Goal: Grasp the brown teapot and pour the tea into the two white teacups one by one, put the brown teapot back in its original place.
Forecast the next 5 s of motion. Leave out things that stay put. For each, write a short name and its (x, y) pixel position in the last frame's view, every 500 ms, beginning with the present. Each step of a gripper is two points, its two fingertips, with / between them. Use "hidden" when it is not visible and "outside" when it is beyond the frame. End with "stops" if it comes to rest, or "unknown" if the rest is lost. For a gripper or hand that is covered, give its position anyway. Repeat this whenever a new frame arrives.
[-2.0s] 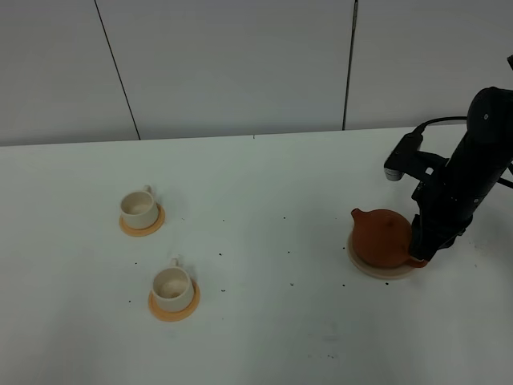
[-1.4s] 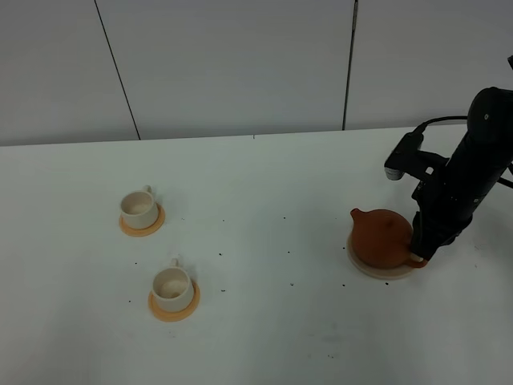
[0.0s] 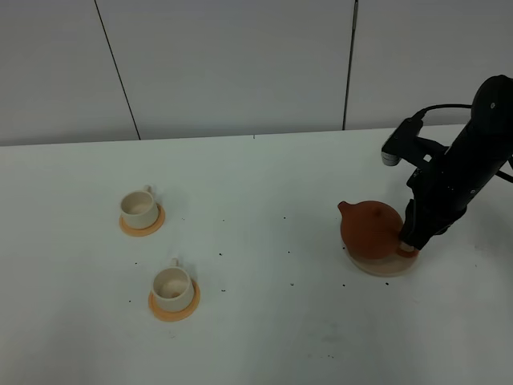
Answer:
brown teapot: (374, 230) (368, 219) (326, 209) (287, 200) (252, 192) (233, 189) (212, 175) (205, 178) (199, 177) (187, 168) (183, 174)
black robot gripper: (405, 249)/(411, 242) (400, 239)/(406, 233) (359, 225)/(364, 219) (321, 215)/(326, 209) (285, 207)/(290, 201) (264, 207)/(269, 201) (240, 197)/(246, 190) (232, 199)/(238, 192) (227, 197)/(232, 190) (216, 184)/(221, 178) (213, 188)/(218, 181)

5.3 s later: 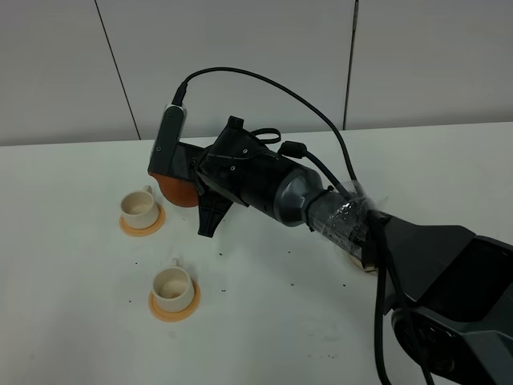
brown teapot: (183, 180) (187, 173) (179, 171) (178, 179) (178, 182) (176, 177) (171, 173) stops
black robot gripper: (212, 192)/(218, 186) (217, 182)/(223, 176) (208, 178)/(214, 172) (208, 185)/(214, 178) (208, 185)/(213, 179) (206, 179)/(211, 172) (201, 172)/(207, 166) (201, 166)/(207, 160) (203, 165)/(209, 159) (203, 167)/(208, 161) (199, 164)/(204, 158)

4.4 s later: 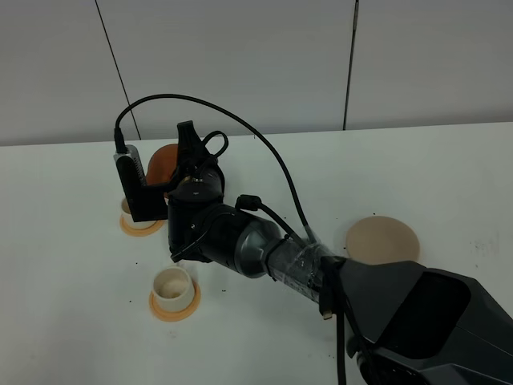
black robot gripper: (204, 168)/(208, 161) (200, 165)/(204, 158) (198, 163)/(203, 157) (198, 162)/(203, 156) (199, 161)/(204, 155) (199, 161)/(204, 155) (199, 163)/(204, 156) (199, 166)/(204, 159) (202, 169)/(207, 163) (205, 169)/(210, 163) (207, 178)/(213, 172)

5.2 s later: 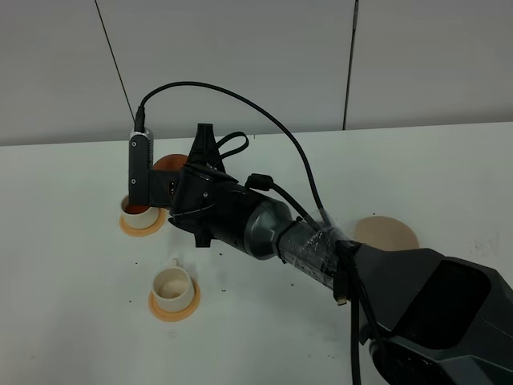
brown teapot: (178, 182) (191, 188) (204, 194) (208, 191) (200, 176) (193, 173) (213, 213) (227, 259) (221, 273) (221, 291) (223, 289)
black robot gripper: (208, 185)/(213, 179) (222, 193)/(227, 187) (236, 202)/(241, 195) (240, 201)/(245, 195) (233, 190)/(238, 184) (228, 189)/(233, 183) (250, 229)/(255, 222) (265, 276)/(270, 269) (260, 291)/(265, 283) (261, 308)/(265, 300) (262, 304)/(267, 296)

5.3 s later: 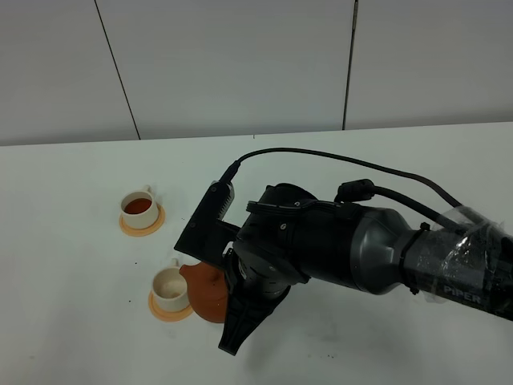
brown teapot: (223, 289) (220, 277) (218, 266) (215, 254) (215, 249) (210, 255) (208, 258) (214, 249) (219, 247) (223, 242) (220, 242)
black robot gripper: (262, 304)/(267, 296) (259, 290)/(264, 282) (257, 276)/(261, 267) (254, 261)/(258, 253) (254, 253)/(258, 245) (249, 255)/(252, 247) (246, 253)/(249, 245) (252, 242)/(255, 234) (257, 243)/(260, 235) (260, 237)/(263, 229) (257, 234)/(260, 226)

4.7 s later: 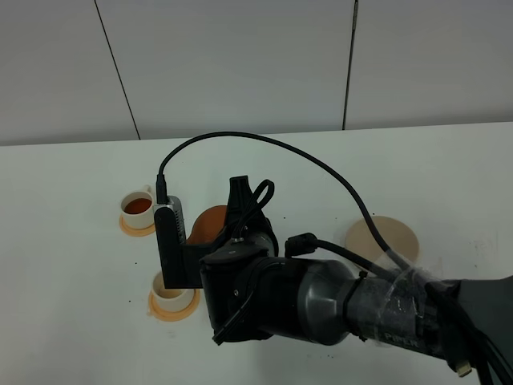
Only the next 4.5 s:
brown teapot: (224, 240) (219, 243) (214, 249) (217, 251) (216, 246) (217, 246) (218, 246) (220, 244) (223, 241) (226, 238)
black robot gripper: (261, 234)/(264, 226) (255, 234)/(258, 226) (249, 239)/(252, 231) (251, 241)/(254, 233) (249, 237)/(252, 229) (249, 236)/(251, 228) (249, 236)/(250, 228) (250, 234)/(252, 226) (253, 231)/(255, 223) (256, 229)/(258, 221)

